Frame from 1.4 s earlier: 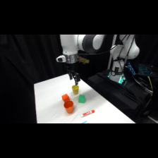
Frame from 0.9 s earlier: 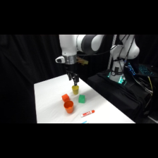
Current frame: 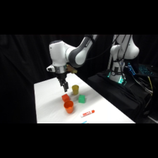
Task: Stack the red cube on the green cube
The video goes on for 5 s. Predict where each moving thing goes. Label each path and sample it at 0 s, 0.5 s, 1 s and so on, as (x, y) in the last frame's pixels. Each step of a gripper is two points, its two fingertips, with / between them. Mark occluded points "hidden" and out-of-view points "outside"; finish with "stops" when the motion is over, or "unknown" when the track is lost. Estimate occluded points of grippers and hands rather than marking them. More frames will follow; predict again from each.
red cube: (66, 98) (66, 98) (66, 98) (66, 98) (66, 98) (66, 98) (65, 97) (67, 94) (71, 91) (77, 92) (81, 93)
gripper: (62, 85)/(66, 91) (61, 87)/(65, 93) (62, 90)/(66, 96) (63, 93)/(68, 99) (64, 95)/(69, 100) (65, 97)/(68, 100) (65, 96)/(67, 99) (65, 92)/(68, 95) (70, 90)/(73, 93) (77, 90)/(79, 93) (81, 92)/(83, 96)

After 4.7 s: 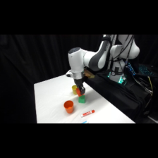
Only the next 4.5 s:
red cube: (80, 92) (82, 94) (82, 94) (82, 94) (83, 94) (83, 94) stops
gripper: (79, 91)/(82, 94) (81, 93)/(83, 96) (81, 93)/(82, 96) (82, 93)/(82, 97) (83, 93)/(83, 97) (83, 93)/(83, 97) (83, 91)/(83, 98) (82, 91)/(82, 98) (80, 88)/(80, 96) (77, 83)/(77, 90)

